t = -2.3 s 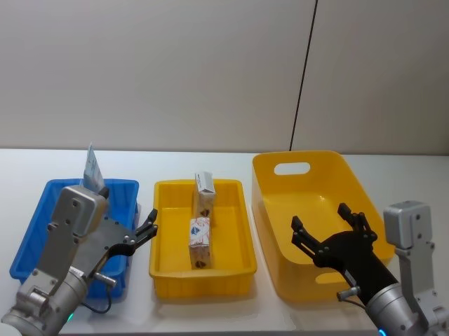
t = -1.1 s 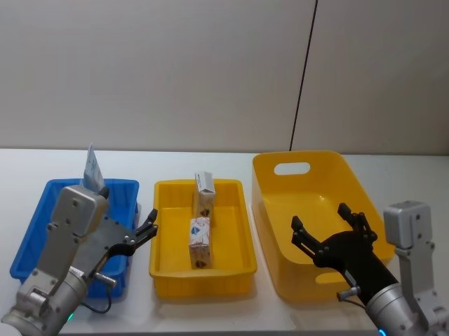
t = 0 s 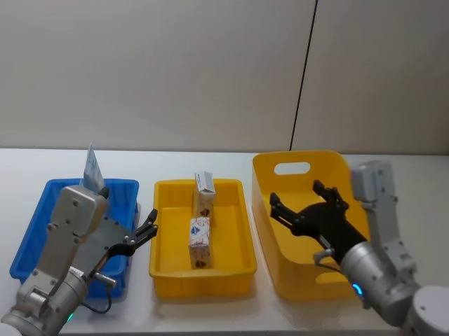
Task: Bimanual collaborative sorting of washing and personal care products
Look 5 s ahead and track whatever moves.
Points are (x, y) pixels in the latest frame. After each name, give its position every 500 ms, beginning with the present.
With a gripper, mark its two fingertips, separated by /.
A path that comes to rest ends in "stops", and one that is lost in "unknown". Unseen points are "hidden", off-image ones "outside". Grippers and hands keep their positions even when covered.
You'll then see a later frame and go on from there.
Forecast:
white box with red floral pattern: (200, 243) (200, 243) (200, 243) (200, 243) (200, 243) (200, 243) (200, 243) (196, 243) (193, 242) (202, 241) (211, 234)
robot's right gripper: (271, 196)/(313, 182) (244, 188)/(286, 179) (224, 191)/(265, 183) (206, 200)/(247, 194) (190, 209)/(231, 204) (179, 220)/(220, 216) (176, 228)/(216, 224) (169, 230)/(209, 225) (172, 231)/(200, 228) (186, 235)/(201, 234) (200, 222)/(211, 221)

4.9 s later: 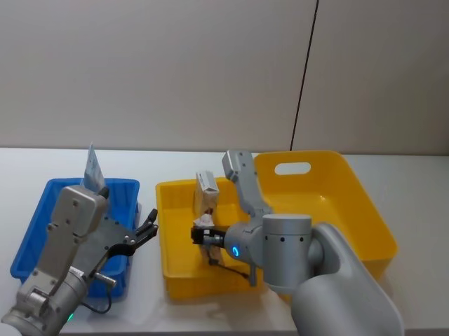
white box with red floral pattern: (208, 239) (217, 207) (232, 162) (268, 149) (311, 149) (323, 238) (328, 252) (333, 260) stops
robot's left gripper: (109, 191)/(154, 213) (109, 191)/(154, 213) (109, 191)/(154, 213) (109, 191)/(154, 213) (109, 191)/(154, 213) (109, 191)/(154, 213) (109, 191)/(154, 213) (109, 191)/(154, 213) (94, 186)/(140, 206) (58, 181)/(107, 195) (48, 189)/(96, 197)
robot's right gripper: (196, 229)/(209, 228) (208, 193)/(218, 192) (221, 147)/(230, 145) (263, 117)/(273, 116) (306, 135)/(317, 134) (312, 149)/(345, 149) (308, 149)/(357, 148) (307, 147)/(356, 144) stops

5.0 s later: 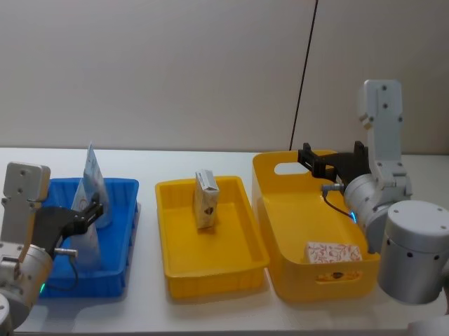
light blue and white tube: (85, 228) (84, 227) (83, 227) (76, 225) (77, 207) (88, 169) (108, 143) (129, 132) (155, 126) (181, 122) (193, 122)
robot's left gripper: (48, 189)/(96, 197) (51, 201)/(97, 205) (54, 209)/(91, 212) (66, 211)/(82, 213) (70, 191)/(82, 192) (77, 151)/(90, 153) (102, 124)/(114, 127) (124, 115)/(135, 118) (150, 110)/(161, 114) (180, 106)/(190, 112) (192, 106)/(203, 112)
robot's right gripper: (306, 146)/(355, 142) (306, 146)/(355, 143) (306, 146)/(355, 143) (306, 146)/(355, 143) (306, 146)/(355, 143) (305, 146)/(354, 143) (293, 152)/(341, 144) (276, 160)/(322, 143) (258, 172)/(300, 146) (243, 184)/(280, 151) (232, 189)/(264, 150)

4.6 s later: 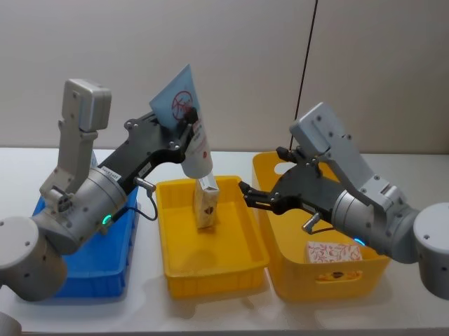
light blue and white tube: (187, 122) (194, 122) (199, 122) (199, 122) (198, 123) (196, 124) (200, 121) (228, 116) (276, 118) (328, 139) (328, 178)
robot's left gripper: (183, 106)/(194, 112) (193, 107)/(204, 112) (196, 107)/(207, 112) (197, 107)/(208, 112) (197, 107)/(208, 112) (194, 104)/(213, 114) (185, 99)/(223, 119) stops
robot's right gripper: (241, 186)/(277, 152) (229, 188)/(261, 149) (216, 181)/(244, 140) (200, 176)/(226, 135) (184, 168)/(206, 132) (178, 155)/(190, 135) (187, 144)/(193, 135) (220, 135)/(227, 128) (269, 133)/(276, 128) (318, 145)/(337, 136) (334, 156)/(372, 142)

